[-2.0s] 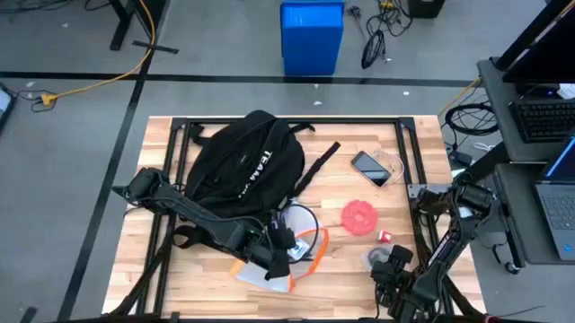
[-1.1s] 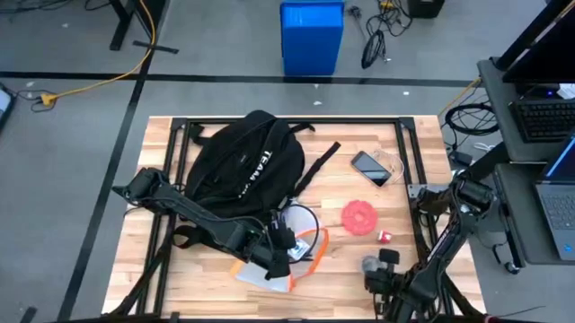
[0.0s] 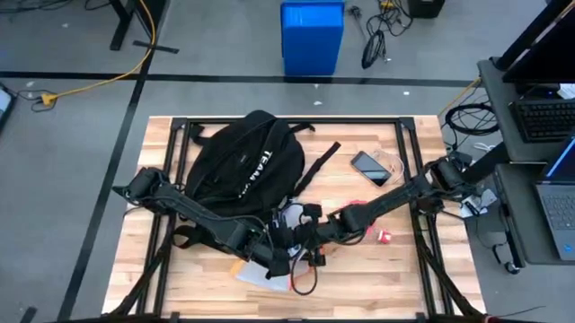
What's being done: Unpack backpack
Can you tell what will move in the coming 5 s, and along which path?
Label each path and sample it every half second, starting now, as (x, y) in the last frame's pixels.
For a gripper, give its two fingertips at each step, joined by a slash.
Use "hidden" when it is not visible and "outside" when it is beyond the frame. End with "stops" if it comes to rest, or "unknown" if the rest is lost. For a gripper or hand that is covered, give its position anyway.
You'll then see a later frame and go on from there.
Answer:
right gripper: (280, 240)/(286, 232) (307, 236)/(314, 225) (333, 231)/(343, 218) (350, 230)/(364, 217) (361, 236)/(380, 226) (367, 238)/(386, 230) (373, 237)/(392, 229) (377, 234)/(393, 227) (376, 233)/(391, 225) stops

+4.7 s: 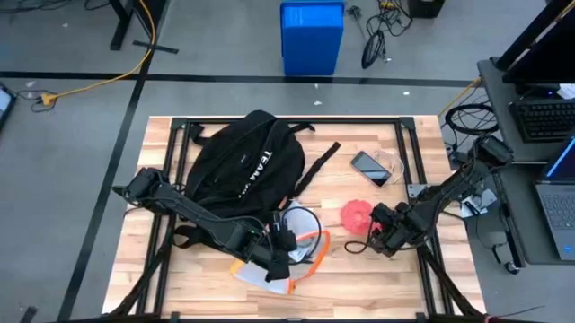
small red and white toy: (377, 228) hidden hidden hidden hidden hidden (310, 254) hidden hidden hidden hidden
right gripper: (374, 232)/(388, 223) (374, 232)/(388, 223) (374, 232)/(387, 223) (373, 232)/(385, 224) (368, 236)/(375, 229) (338, 250)/(342, 243) (297, 256)/(298, 248) (291, 249)/(294, 240) (316, 245)/(322, 234) (341, 242)/(349, 228) (352, 228)/(356, 211)

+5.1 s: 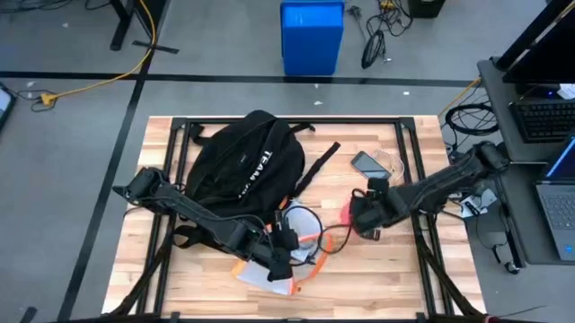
pink ring-shaped toy: (358, 217) (358, 217) (358, 216) (358, 214) (355, 221) (350, 231) (346, 240) (323, 261) (307, 253) (299, 251) (300, 252)
right gripper: (354, 225)/(356, 207) (356, 227)/(356, 211) (355, 224)/(354, 215) (353, 222)/(353, 214) (351, 229)/(351, 221) (348, 238)/(347, 230) (345, 248)/(344, 240) (325, 267)/(322, 259) (308, 260)/(306, 252) (296, 258)/(297, 250) (303, 263)/(306, 255)

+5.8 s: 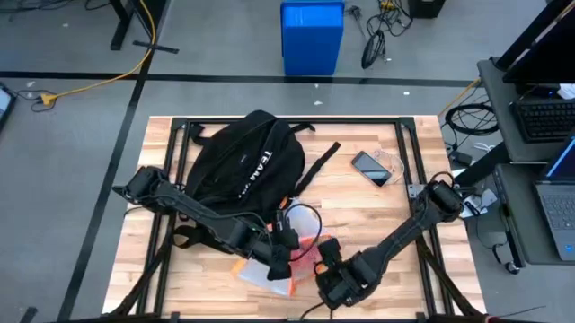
pink ring-shaped toy: (302, 254) (299, 254) (297, 254) (297, 254) (297, 254) (296, 255) (293, 257) (290, 259) (290, 259) (287, 260) (285, 261)
left gripper: (295, 244)/(293, 248) (294, 246)/(292, 249) (293, 247)/(291, 251) (293, 248)/(291, 251) (294, 248)/(293, 251) (296, 251)/(294, 254) (297, 255)/(296, 259) (297, 260)/(296, 264) (298, 260)/(296, 265) (300, 257)/(296, 268) (298, 260)/(291, 275)
right gripper: (314, 272)/(322, 263) (311, 269)/(320, 260) (308, 266)/(318, 256) (328, 267)/(338, 252) (328, 267)/(340, 251) (318, 266)/(329, 252) (310, 266)/(318, 254) (307, 267)/(312, 260) stops

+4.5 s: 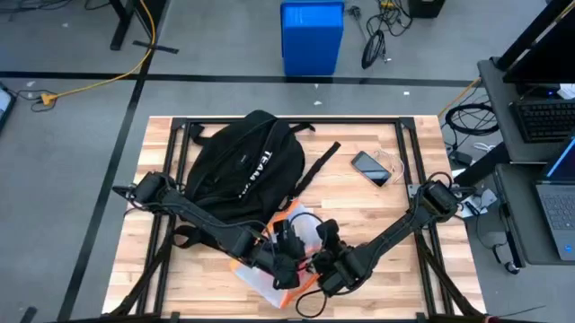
left gripper: (300, 257)/(296, 268) (298, 260)/(291, 275) (293, 273)/(285, 289) (285, 293)/(279, 308) (280, 309)/(276, 321) (283, 305)/(284, 321) (287, 301)/(289, 320) (290, 294)/(289, 307) (290, 295)/(289, 300) (288, 295)/(289, 298) (289, 288)/(290, 290)
right gripper: (306, 266)/(310, 262) (307, 266)/(311, 262) (307, 266)/(311, 262) (307, 266)/(311, 261) (307, 265)/(311, 261) (307, 264)/(311, 259) (306, 261)/(310, 257) (305, 261)/(309, 257) (305, 261)/(309, 257) (309, 258)/(313, 252) (320, 251)/(324, 235)

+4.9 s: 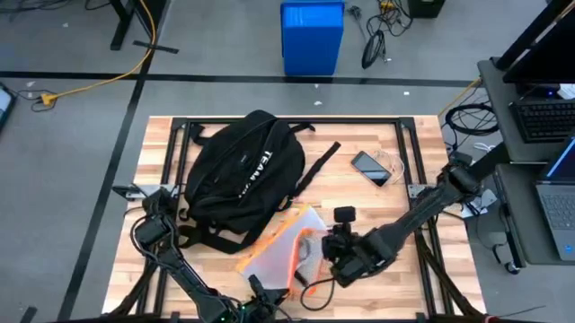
left gripper: (288, 290)/(290, 293) (290, 279)/(292, 282) (291, 268)/(293, 271) stops
right gripper: (322, 248)/(327, 231) (314, 266)/(313, 247) (307, 284)/(299, 262) (297, 277)/(300, 262) (302, 279)/(301, 260) (297, 275)/(300, 260) (297, 269)/(301, 259) (297, 267)/(301, 260) stops

